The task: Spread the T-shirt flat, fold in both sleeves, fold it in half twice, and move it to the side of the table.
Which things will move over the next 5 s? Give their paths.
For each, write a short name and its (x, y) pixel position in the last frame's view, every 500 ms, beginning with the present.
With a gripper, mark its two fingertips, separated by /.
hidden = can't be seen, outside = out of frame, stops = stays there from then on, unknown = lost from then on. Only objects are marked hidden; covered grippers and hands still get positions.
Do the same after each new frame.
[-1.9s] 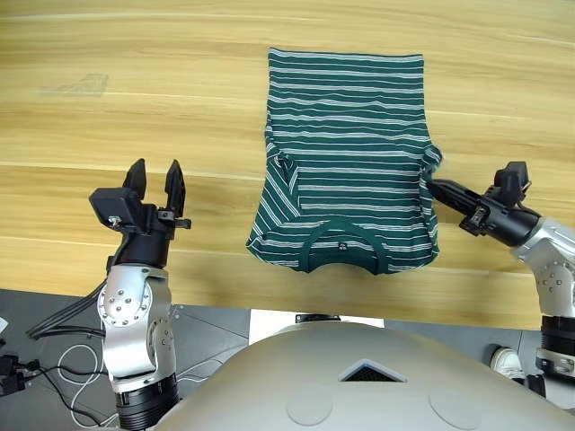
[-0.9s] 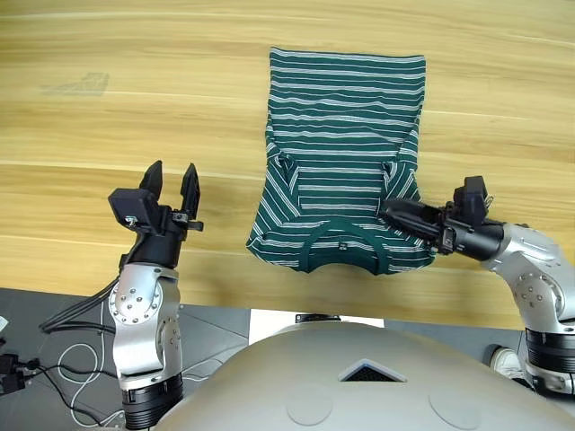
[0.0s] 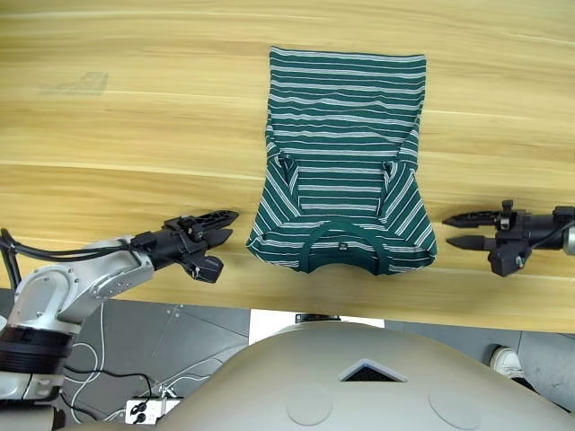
green striped T-shirt: (342, 163) (342, 163) (342, 162) (340, 161) (319, 184) (313, 198) (315, 179) (318, 153) (319, 142) (312, 139) (310, 138)
left gripper: (239, 214)/(233, 230) (267, 213)/(261, 227) (269, 218)/(264, 225) (263, 223)/(260, 228) (241, 262)/(240, 267) (196, 245)/(194, 251) (208, 183)/(208, 191) (235, 115)/(237, 124) (231, 74)/(246, 87) (180, 44)/(224, 58) (57, 8)/(127, 12)
right gripper: (446, 241)/(441, 222) (422, 245)/(417, 227) (416, 241)/(410, 231) (410, 233)/(406, 227) (418, 238)/(418, 230) (423, 266)/(426, 254) (412, 209)/(418, 197) (397, 130)/(405, 119) (392, 83)/(411, 66) (362, 109)/(389, 66) (369, 112)/(397, 54)

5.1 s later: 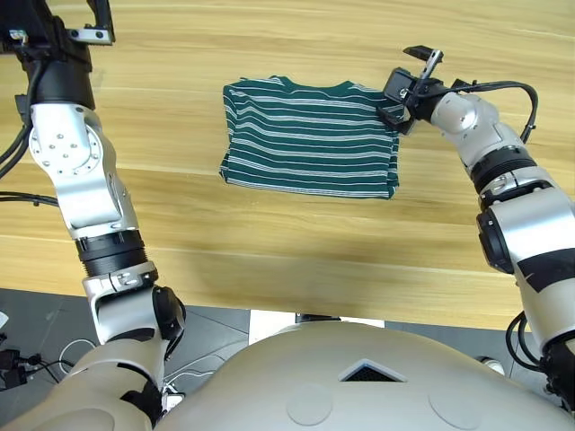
green striped T-shirt: (311, 138) (345, 147) (319, 177) (319, 177) (319, 177) (319, 177) (319, 177) (319, 178) (317, 176) (306, 172) (302, 203)
left gripper: (22, 0)/(97, 0) (47, 0)/(155, 0) (85, 0)/(190, 0) (253, 169)/(279, 213) (285, 226)/(291, 257) (297, 235)/(298, 264) (302, 234)/(301, 260) (300, 245)/(299, 257) (292, 244)/(291, 251) (269, 238)/(267, 244) (258, 262)/(257, 268)
right gripper: (376, 110)/(402, 50) (417, 151)/(425, 89) (332, 251)/(358, 308) (402, 179)/(428, 103) (424, 199)/(420, 153) (407, 213)/(399, 173) (389, 227)/(384, 189) (388, 232)/(384, 211) (387, 233)/(383, 228) (379, 226)/(376, 220) (387, 233)/(385, 227)

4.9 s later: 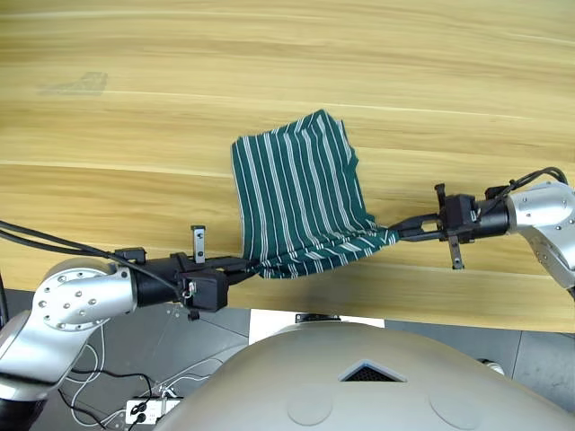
green striped T-shirt: (302, 200) (305, 214) (299, 189) (289, 187) (289, 187) (284, 172) (447, 157) (527, 150) (402, 107) (387, 93) (395, 78)
left gripper: (260, 262)/(259, 268) (252, 261)/(252, 267) (237, 156)/(240, 164) (175, 106)/(193, 114) (29, 48)/(67, 34) (16, 29)/(68, 23) (25, 47)/(79, 42) (70, 68)/(120, 65) (158, 70)/(200, 73) (171, 78)/(211, 81) (174, 68)/(215, 73)
right gripper: (388, 237)/(386, 231) (381, 218)/(380, 214) (356, 138)/(357, 131) (354, 105)/(360, 92) (297, 157)/(298, 142) (272, 169)/(272, 163) (441, 153)/(444, 150) (536, 139)/(542, 138) (440, 73)/(447, 72) (446, 46)/(454, 45) (402, 20)/(411, 19)

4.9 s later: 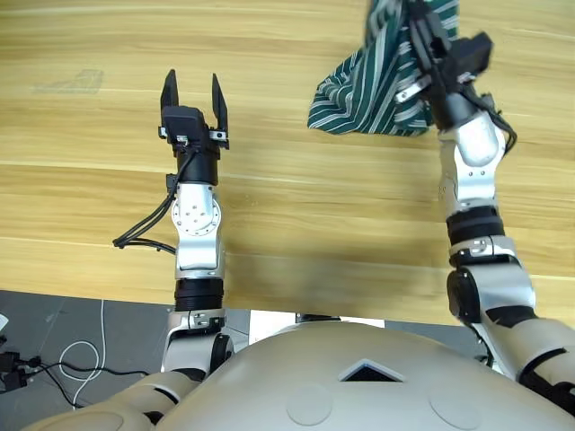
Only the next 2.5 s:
green striped T-shirt: (393, 76) (406, 87) (406, 87) (408, 84) (546, 121) (532, 117)
left gripper: (172, 68)/(214, 73) (179, 66)/(219, 72) (185, 68)/(226, 75) (188, 70)/(227, 77) (192, 72)/(234, 80) (197, 75)/(237, 84)
right gripper: (408, 0)/(418, 0) (379, 101)/(385, 94) (412, 13)/(433, 2) (377, 92)/(384, 84) (529, 119)/(536, 113) (491, 30)/(517, 10)

